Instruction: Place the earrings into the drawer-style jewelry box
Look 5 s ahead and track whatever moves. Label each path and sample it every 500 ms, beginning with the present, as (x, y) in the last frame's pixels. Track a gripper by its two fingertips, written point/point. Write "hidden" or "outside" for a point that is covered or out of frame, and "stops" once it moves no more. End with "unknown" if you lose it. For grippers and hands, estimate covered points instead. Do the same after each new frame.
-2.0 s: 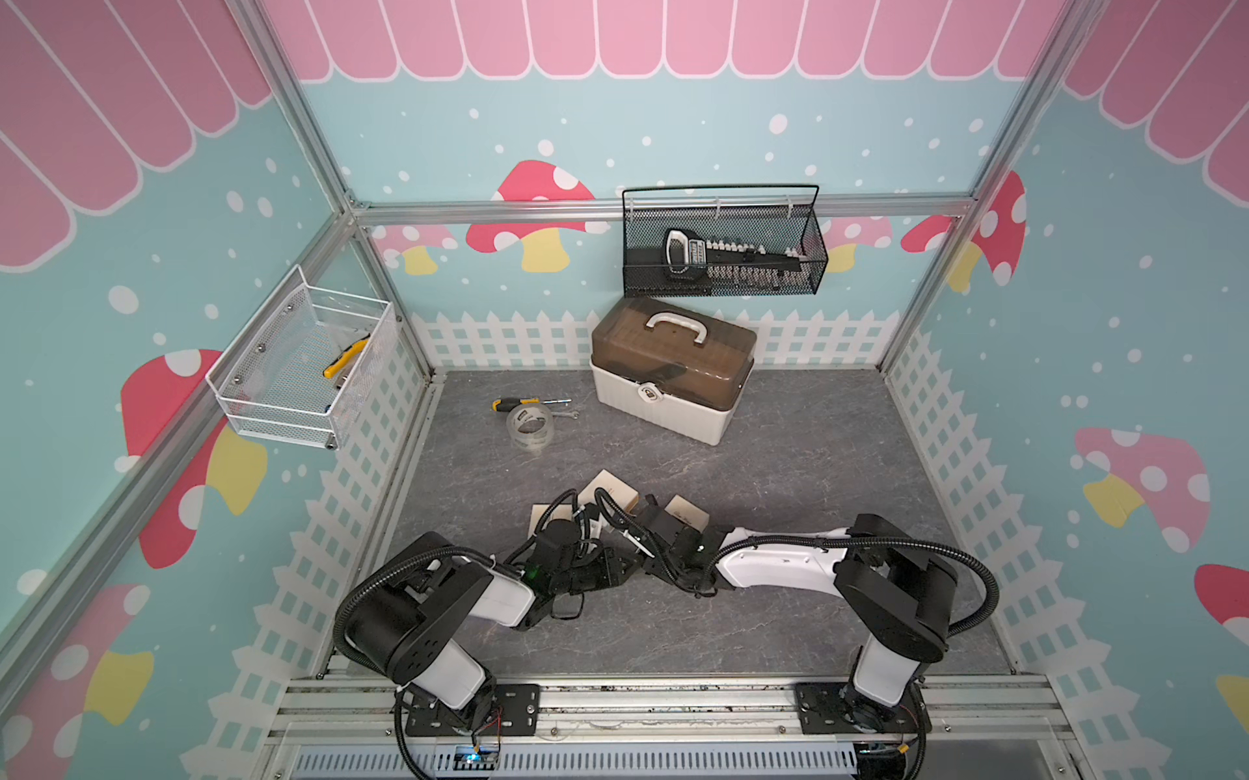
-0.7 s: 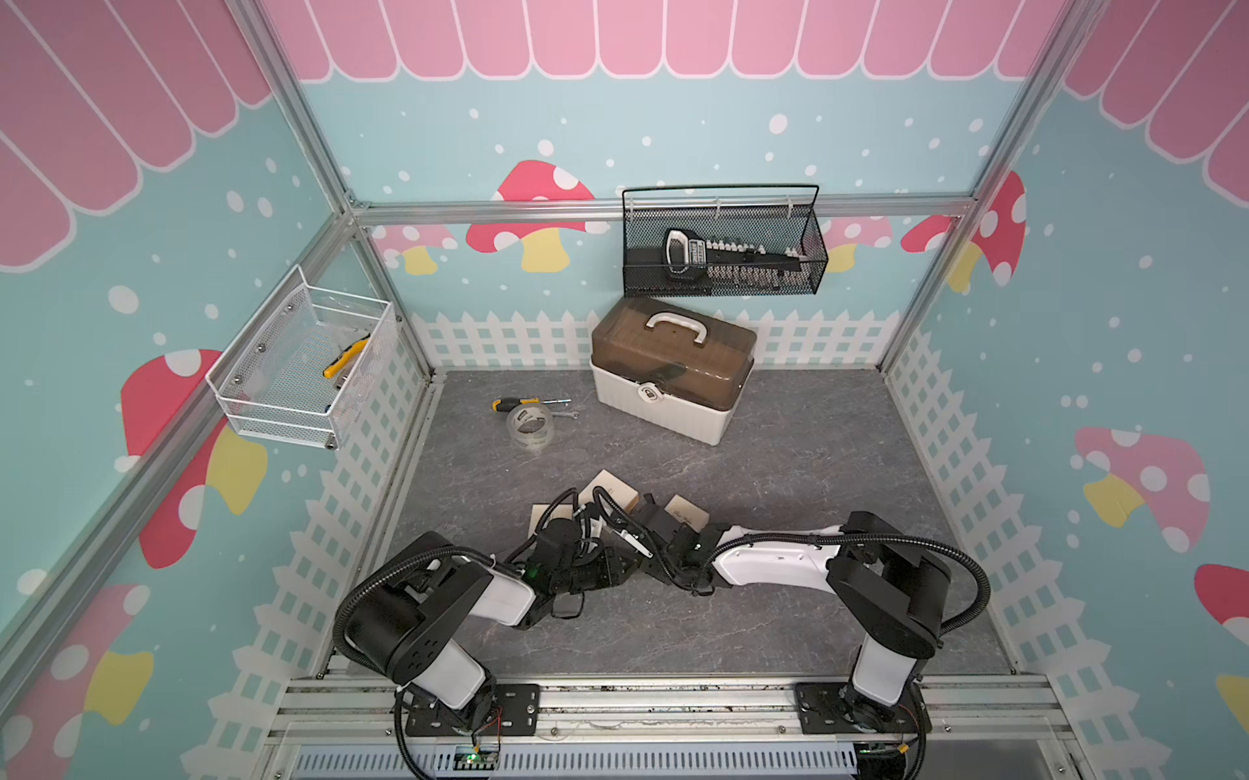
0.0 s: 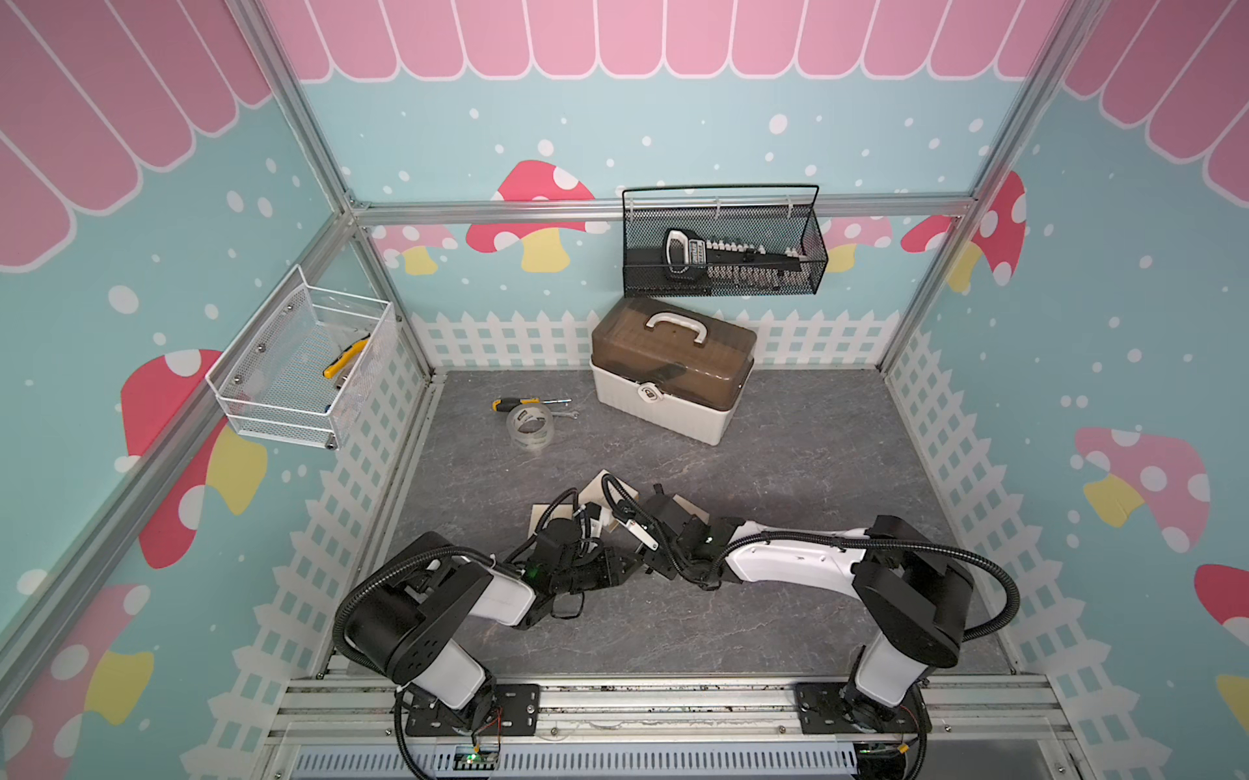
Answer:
robot's left gripper: (634, 563)/(643, 561) (634, 564)/(642, 563) (634, 564)/(642, 563) (634, 564)/(642, 563) (632, 561)/(640, 560) (628, 555)/(638, 555) (627, 557)/(637, 557) (626, 553)/(637, 553) (630, 539)/(649, 541) (650, 560)/(672, 563) (673, 543)/(698, 547)
robot's right gripper: (652, 540)/(655, 535) (654, 525)/(655, 525) (655, 536)/(655, 535) (656, 542)/(656, 542) (661, 535)/(662, 535) (657, 536)/(657, 536) (656, 539)/(657, 539) (658, 533)/(658, 533) (686, 529)/(687, 529) (717, 535)/(719, 534) (745, 540)/(753, 538)

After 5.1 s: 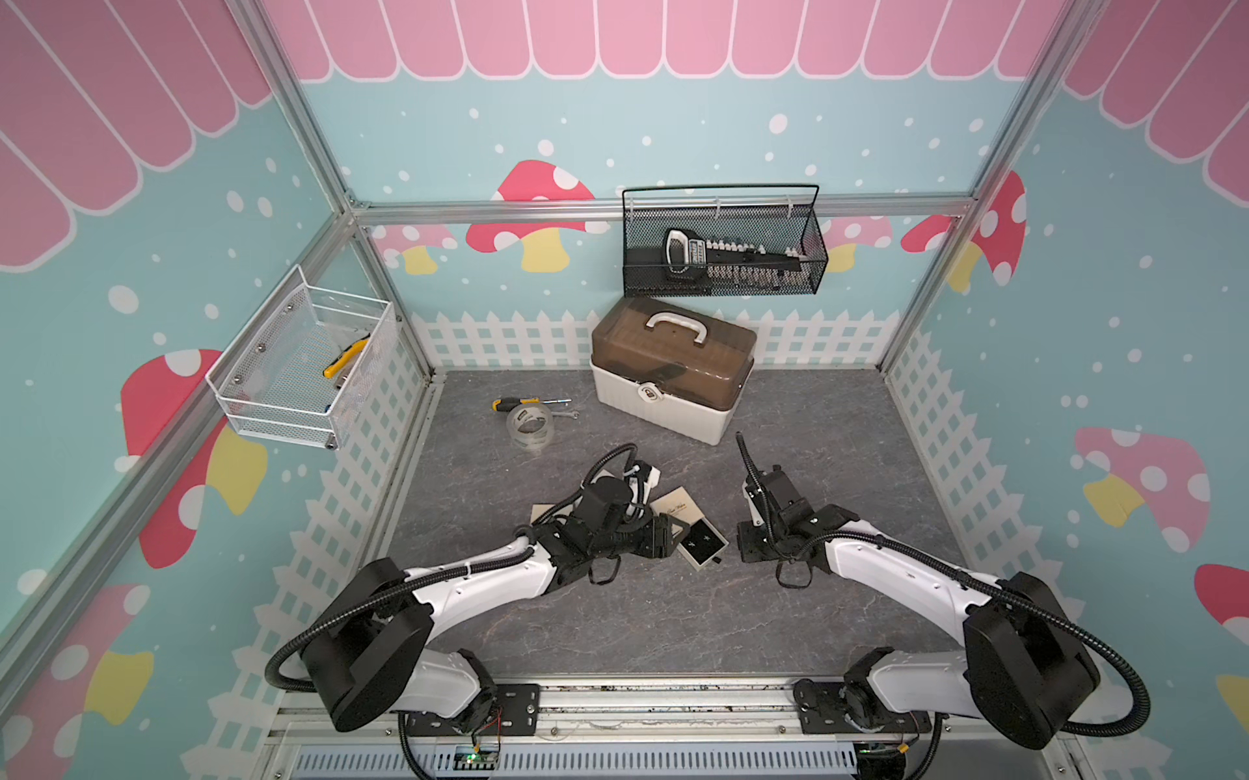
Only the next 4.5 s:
robot's left gripper: (662, 523)/(688, 528) (664, 482)/(691, 487) (663, 487)/(694, 493) (663, 502)/(693, 507) (662, 509)/(691, 514) (671, 520)/(699, 526) (650, 491)/(691, 500) (463, 474)/(518, 458) (446, 499)/(497, 487) (471, 473)/(518, 464)
robot's right gripper: (744, 542)/(748, 542) (736, 562)/(736, 562) (725, 564)/(726, 564) (715, 558)/(715, 558) (711, 555)/(711, 555) (703, 543)/(703, 543) (715, 528)/(735, 532) (773, 471)/(826, 473) (795, 478)/(843, 472) (807, 476)/(855, 475)

